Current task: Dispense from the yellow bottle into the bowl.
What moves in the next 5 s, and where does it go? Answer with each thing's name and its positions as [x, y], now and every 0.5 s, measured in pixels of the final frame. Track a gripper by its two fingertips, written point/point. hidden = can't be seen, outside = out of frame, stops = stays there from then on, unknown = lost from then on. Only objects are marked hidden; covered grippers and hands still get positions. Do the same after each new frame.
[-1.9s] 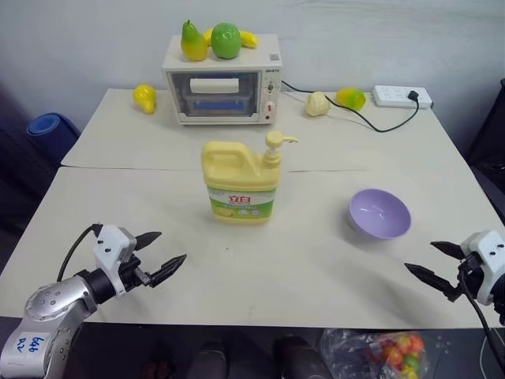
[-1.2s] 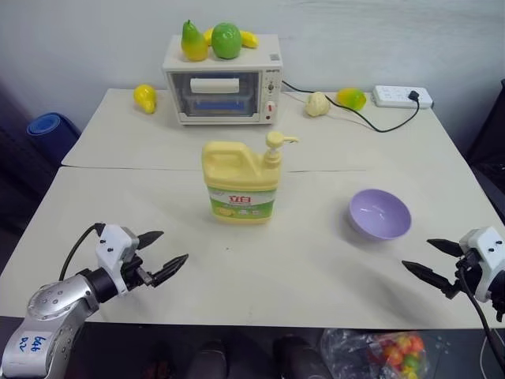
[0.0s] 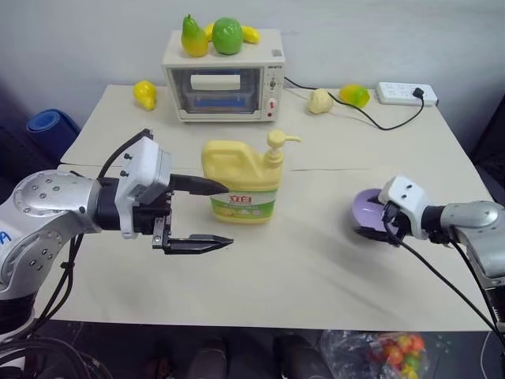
purple bowl: [380, 214] [378, 212] [377, 210] [378, 205] [346, 172] [318, 163] [320, 159] [315, 150] [317, 151] stops
left gripper: [230, 190]/[234, 241] [236, 190]/[239, 239] [240, 189]/[242, 238] [239, 187]/[244, 235] [233, 144]/[243, 186] [250, 65]/[262, 92] [272, 95]/[273, 99] [273, 122]/[273, 126] [280, 122]/[280, 126] [280, 124]/[280, 127] [281, 128]/[281, 132]
right gripper: [367, 200]/[353, 229] [366, 210]/[351, 234] [364, 217]/[351, 234] [365, 215]/[353, 225] [341, 195]/[331, 204] [322, 184]/[315, 196] [325, 178]/[319, 192] [323, 170]/[314, 185] [326, 171]/[317, 186] stops

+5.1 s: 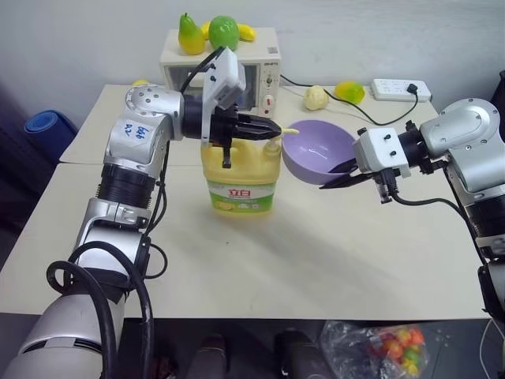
purple bowl: [319, 152] [319, 152] [320, 156] [320, 156] [320, 156] [321, 156] [321, 156] [327, 158] [345, 174] [377, 195] [379, 196]
left gripper: [282, 130]/[281, 133] [282, 124]/[281, 127] [282, 122]/[282, 126] [284, 125]/[284, 129] [282, 119]/[281, 122] [284, 121]/[283, 125] [282, 124]/[282, 127] [268, 101]/[268, 105] [243, 108]/[243, 112] [227, 162]/[227, 167] [216, 185]/[216, 189]
right gripper: [327, 172]/[319, 188] [328, 173]/[320, 188] [328, 176]/[320, 192] [330, 175]/[322, 192] [330, 175]/[322, 191] [331, 176]/[323, 192] [331, 177]/[324, 192] [335, 178]/[326, 193] [349, 192]/[340, 204] [367, 209]/[359, 220] [383, 204]/[372, 225]

